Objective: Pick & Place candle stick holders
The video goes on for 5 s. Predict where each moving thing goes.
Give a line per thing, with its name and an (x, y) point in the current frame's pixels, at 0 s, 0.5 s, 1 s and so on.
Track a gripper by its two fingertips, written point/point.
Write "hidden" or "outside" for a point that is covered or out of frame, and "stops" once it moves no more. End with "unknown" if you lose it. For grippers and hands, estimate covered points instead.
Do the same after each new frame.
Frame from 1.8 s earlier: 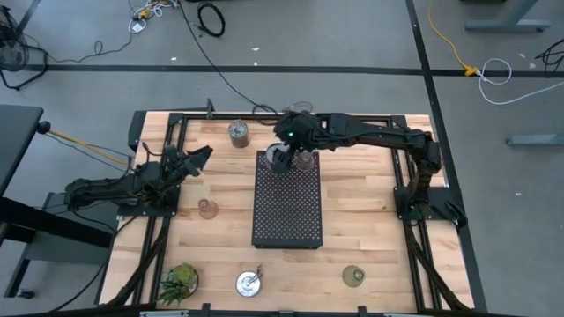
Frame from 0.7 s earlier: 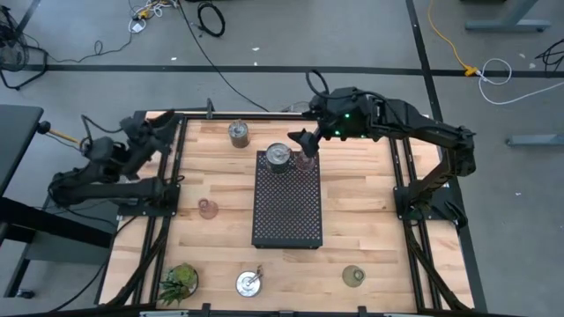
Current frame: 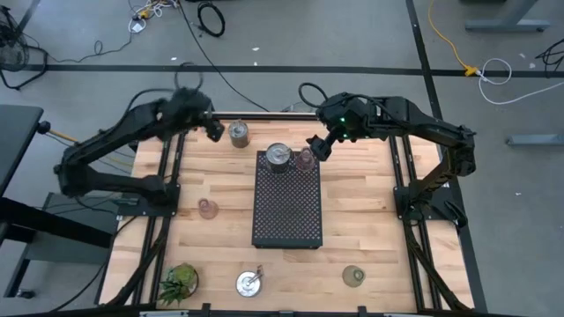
robot's left gripper: (207, 107)/(221, 117) (223, 114)/(237, 119) (237, 113)/(249, 118) (240, 113)/(251, 118) (238, 112)/(252, 119) (235, 109)/(250, 118) (231, 115)/(248, 124) (230, 124)/(246, 133) stops
robot's right gripper: (307, 140)/(322, 120) (333, 139)/(344, 113) (336, 130)/(348, 104) stops

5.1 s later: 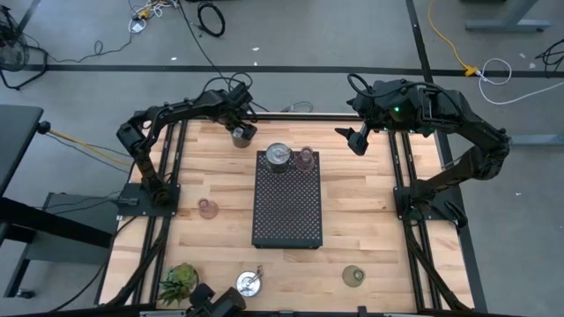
amber jar candle with silver lid: (241, 135) (241, 134) (239, 136) (232, 140) (232, 149) (244, 172) (260, 185) (273, 189) (278, 187) stops
robot's left gripper: (234, 126)/(249, 135) (233, 128)/(248, 136) (234, 128)/(247, 137) (226, 131)/(240, 141) (225, 135)/(239, 148) (233, 164)/(248, 177) (249, 174)/(262, 191) (268, 179)/(280, 196) (267, 176)/(281, 191) stops
robot's right gripper: (335, 129)/(347, 104) (334, 128)/(346, 103) (334, 128)/(346, 103) (334, 128)/(346, 103) (335, 123)/(348, 96) (334, 117)/(348, 90) stops

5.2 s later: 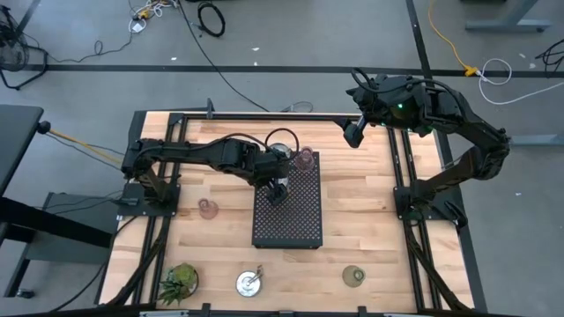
robot's left gripper: (269, 174)/(283, 191) (269, 174)/(283, 191) (269, 175)/(284, 192) (270, 173)/(284, 191) (238, 144)/(256, 164) (213, 165)/(230, 185) (187, 188)/(204, 205) (184, 202)/(199, 220) (197, 204)/(211, 221) (209, 201)/(223, 217) (200, 202)/(214, 218)

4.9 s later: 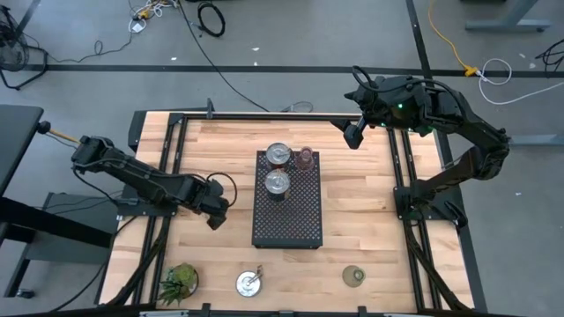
pink glass candlestick holder: (208, 209) hidden (227, 217) stops
robot's left gripper: (204, 201)/(218, 217) (212, 211)/(226, 226) (214, 211)/(226, 228) (222, 210)/(231, 230) (215, 212)/(227, 229) (215, 213)/(225, 227) (217, 218)/(227, 232) (220, 213)/(230, 228) (221, 209)/(231, 224) stops
robot's right gripper: (330, 120)/(345, 97) (329, 121)/(344, 98) (320, 126)/(335, 103) (321, 124)/(336, 101) (316, 118)/(331, 97) (309, 115)/(322, 93) stops

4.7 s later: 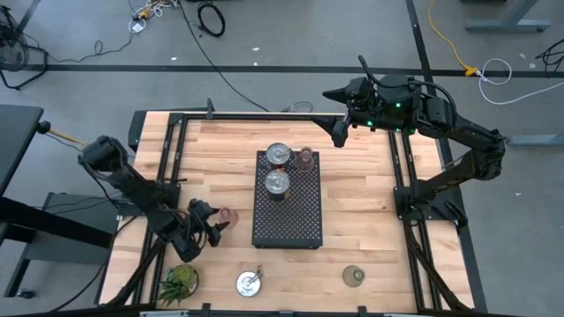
pink glass candlestick holder: (228, 217) (229, 216) (229, 215) (230, 215) (229, 217) (228, 213) (235, 204) (248, 195) (258, 187) stops
robot's left gripper: (221, 212)/(230, 223) (223, 209)/(232, 221) (224, 207)/(233, 218) (230, 208)/(233, 213) (234, 217)/(237, 223) (229, 208)/(232, 215) (235, 193)/(237, 202) (247, 177)/(248, 186) (261, 177)/(263, 186) stops
robot's right gripper: (310, 116)/(323, 95) (310, 116)/(323, 95) (310, 116)/(323, 95) (310, 116)/(323, 95) (309, 122)/(319, 101) (300, 145)/(306, 121) (273, 180)/(270, 156) (258, 197)/(252, 169) (253, 186)/(253, 163) (254, 186)/(254, 165) (248, 187)/(248, 167)

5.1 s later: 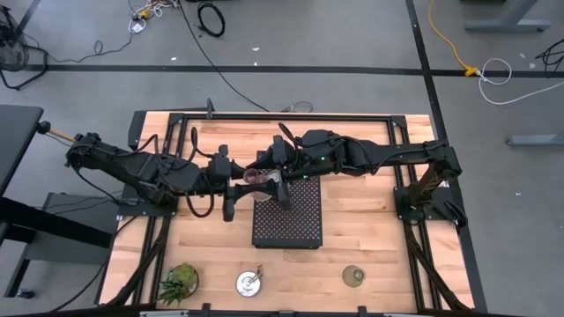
pink glass candlestick holder: (258, 185) (258, 184) (258, 184) (261, 183) (266, 179) (272, 176) (292, 173) (315, 170) (338, 168) (334, 172) (324, 177)
robot's left gripper: (261, 174)/(262, 184) (260, 174)/(262, 183) (260, 173)/(262, 185) (261, 175)/(262, 187) (259, 175)/(261, 188) (252, 170)/(255, 183) (248, 167)/(251, 180) stops
robot's right gripper: (248, 186)/(248, 168) (249, 183)/(249, 173) (249, 183)/(249, 173) (249, 183)/(249, 173) (253, 177)/(253, 170) (259, 175)/(259, 167) (292, 159)/(294, 151) (318, 162)/(321, 155) (333, 165)/(336, 158) (321, 180)/(324, 174) (308, 179)/(312, 174)

